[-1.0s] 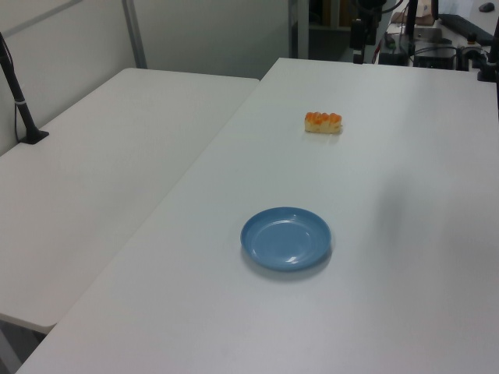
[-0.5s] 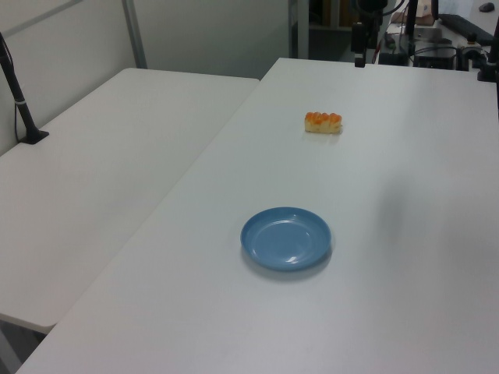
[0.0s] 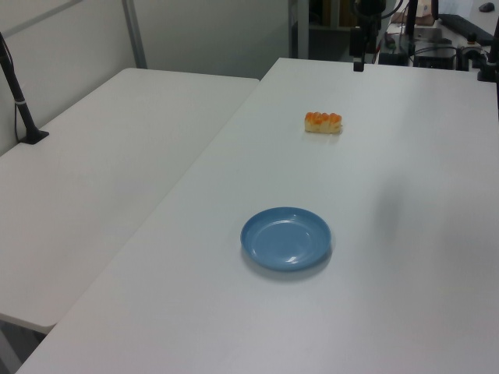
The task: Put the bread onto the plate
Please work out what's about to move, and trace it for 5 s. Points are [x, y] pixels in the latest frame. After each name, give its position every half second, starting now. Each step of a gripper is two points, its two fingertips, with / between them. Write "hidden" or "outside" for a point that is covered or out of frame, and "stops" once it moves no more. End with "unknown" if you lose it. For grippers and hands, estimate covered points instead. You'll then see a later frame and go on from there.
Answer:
orange-topped bread: [323, 122] [323, 122] [323, 122] [323, 122] [323, 122] [319, 123] [302, 131] [283, 175] [279, 204] [285, 232] [288, 237]
gripper: [371, 54]/[359, 71] [348, 65]/[336, 80] [339, 91]/[329, 107] [337, 100]/[329, 117] [331, 114]/[322, 131] [326, 122]/[321, 130] [303, 123]/[299, 130] [284, 173]/[280, 182] [282, 203]/[278, 213] [289, 228]/[284, 245] [293, 206]/[283, 234]

